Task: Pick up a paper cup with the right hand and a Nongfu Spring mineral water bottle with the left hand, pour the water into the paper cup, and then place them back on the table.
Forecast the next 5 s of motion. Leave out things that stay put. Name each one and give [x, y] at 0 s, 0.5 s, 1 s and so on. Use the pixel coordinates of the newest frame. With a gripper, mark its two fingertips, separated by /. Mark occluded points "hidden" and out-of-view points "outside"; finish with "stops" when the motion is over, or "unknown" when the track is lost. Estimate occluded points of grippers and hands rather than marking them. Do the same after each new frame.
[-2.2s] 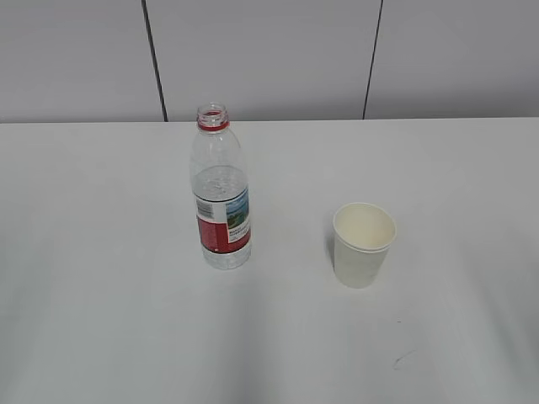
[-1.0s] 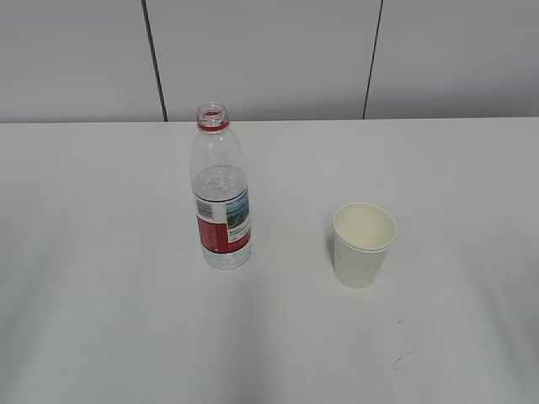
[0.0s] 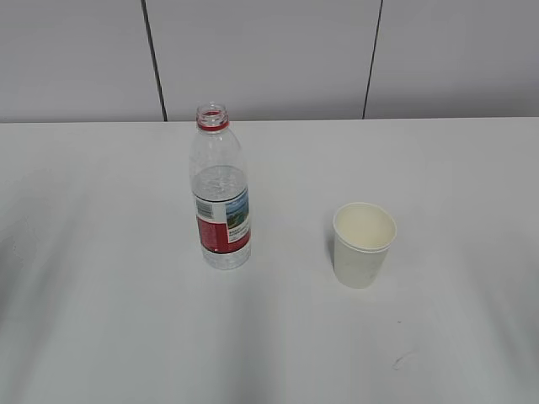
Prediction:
robot's left gripper: outside outside outside/[31, 144] [18, 162]/[55, 176] [34, 184]/[77, 197] [44, 186]/[86, 201] stops
robot's right gripper: outside outside outside [473, 243]/[521, 217] [448, 267]/[493, 243] [418, 299]/[456, 276] [407, 320]/[442, 294] [389, 287]/[421, 258] [375, 274]/[405, 245] [368, 282]/[396, 254] [348, 275]/[372, 244]

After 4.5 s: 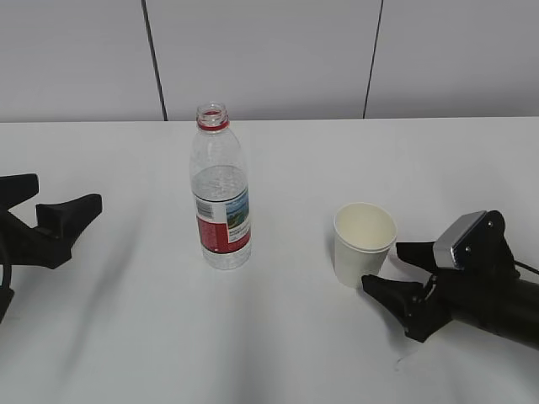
white paper cup: [363, 244] [360, 242] [357, 240] [354, 239] [354, 239] [354, 238] [355, 235] [355, 228] [355, 223] stops
robot's left gripper: [44, 186]/[86, 201] [44, 188]/[86, 203] [44, 188]/[86, 203] [44, 187]/[86, 202] [44, 187]/[86, 202] [44, 188]/[86, 203] [62, 190]/[101, 211] [133, 220]/[163, 243] [177, 202]/[208, 225] [199, 198]/[228, 221] [210, 203]/[240, 223]
robot's right gripper: [368, 283]/[396, 255] [348, 274]/[373, 244] [346, 269]/[371, 241] [341, 262]/[369, 231] [340, 273]/[366, 245] [342, 270]/[364, 246] [345, 267]/[361, 247] [345, 253]/[362, 232] stops

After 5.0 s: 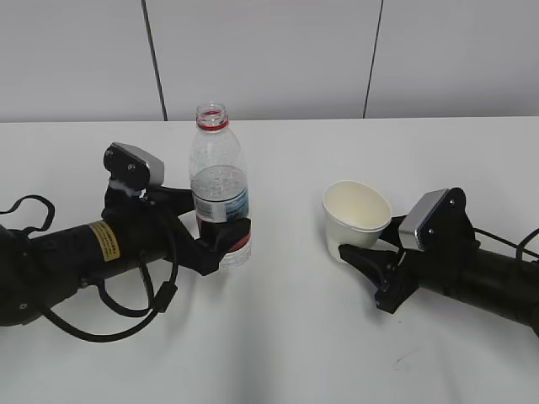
clear water bottle with red label: [221, 192] [219, 189] [218, 187] [218, 178] [220, 141] [218, 117] [219, 109] [219, 109] [216, 113] [214, 121] [213, 125]
white paper cup: [355, 222] [352, 222] [350, 221] [347, 216] [337, 191] [326, 187] [321, 179] [319, 178] [317, 184] [314, 190] [314, 191]
robot's left gripper: [210, 203]/[240, 223] [218, 209]/[240, 224] [223, 211]/[238, 222] [220, 196]/[235, 207] [215, 154]/[230, 168] [208, 130]/[221, 146] [207, 113]/[216, 133] [210, 106]/[216, 127] [208, 106]/[212, 129] [203, 110]/[204, 133] [203, 109]/[202, 132]
robot's right gripper: [346, 250]/[363, 229] [346, 250]/[363, 229] [343, 253]/[360, 232] [338, 249]/[354, 226] [325, 217]/[340, 197] [317, 215]/[329, 197] [317, 202]/[328, 185] [318, 204]/[329, 186] [317, 213]/[326, 195] [315, 218]/[322, 199] [315, 219]/[322, 200]

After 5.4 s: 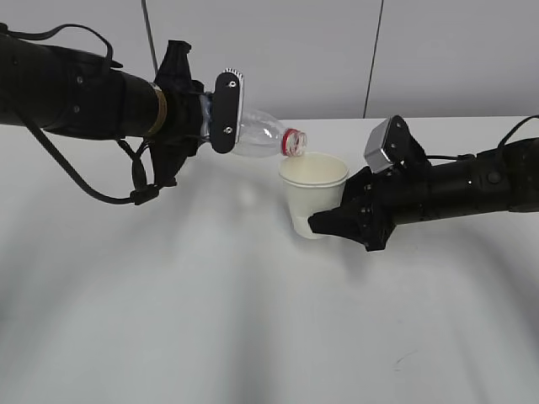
clear water bottle with red label: [212, 126] [212, 127] [211, 128] [211, 128] [211, 128] [211, 129] [211, 128] [211, 128] [212, 128] [221, 131] [224, 132]
white paper cup: [314, 194] [314, 198] [314, 200] [314, 204] [314, 208] [314, 211] stops
robot's left gripper: [204, 107]/[202, 130] [202, 104]/[199, 127] [203, 102]/[198, 125] [203, 102]/[198, 125] [203, 102]/[198, 124] [203, 101]/[198, 123] [204, 100]/[198, 123] [204, 100]/[198, 123] [204, 100]/[198, 122] [210, 102]/[204, 124] [218, 103]/[212, 125]
robot's right gripper: [315, 223]/[322, 204] [316, 228]/[323, 208] [316, 229]/[323, 210] [317, 234]/[323, 214] [318, 236]/[324, 217] [319, 240]/[324, 220] stops

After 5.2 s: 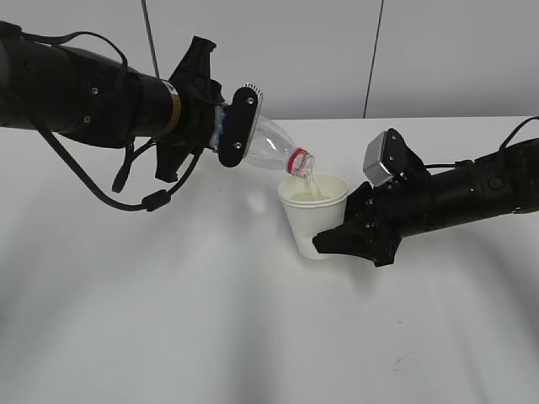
clear water bottle with red label: [224, 132] [224, 132] [229, 125] [233, 108] [237, 87] [234, 101] [242, 130] [245, 143] [247, 153] [249, 158] [251, 162]
white paper cup: [314, 215] [314, 215] [314, 206] [317, 187] [325, 166] [331, 160] [337, 161] [339, 162] [340, 163] [340, 168] [339, 173]
robot's left gripper: [217, 103]/[211, 125] [217, 102]/[210, 124] [215, 103]/[213, 126] [226, 115]/[232, 137] [220, 102]/[235, 117] [230, 123]/[246, 134] [244, 153]/[259, 163] [248, 172]/[263, 182] [249, 174]/[263, 184] [250, 178]/[265, 189] [250, 178]/[272, 196]
robot's right gripper: [320, 243]/[325, 222] [320, 243]/[325, 223] [319, 238]/[324, 218] [319, 216]/[328, 197] [322, 193]/[334, 175] [321, 184]/[337, 170] [328, 183]/[345, 170] [330, 182]/[347, 169] [331, 186]/[349, 172] [329, 196]/[346, 184] [327, 195]/[350, 179]

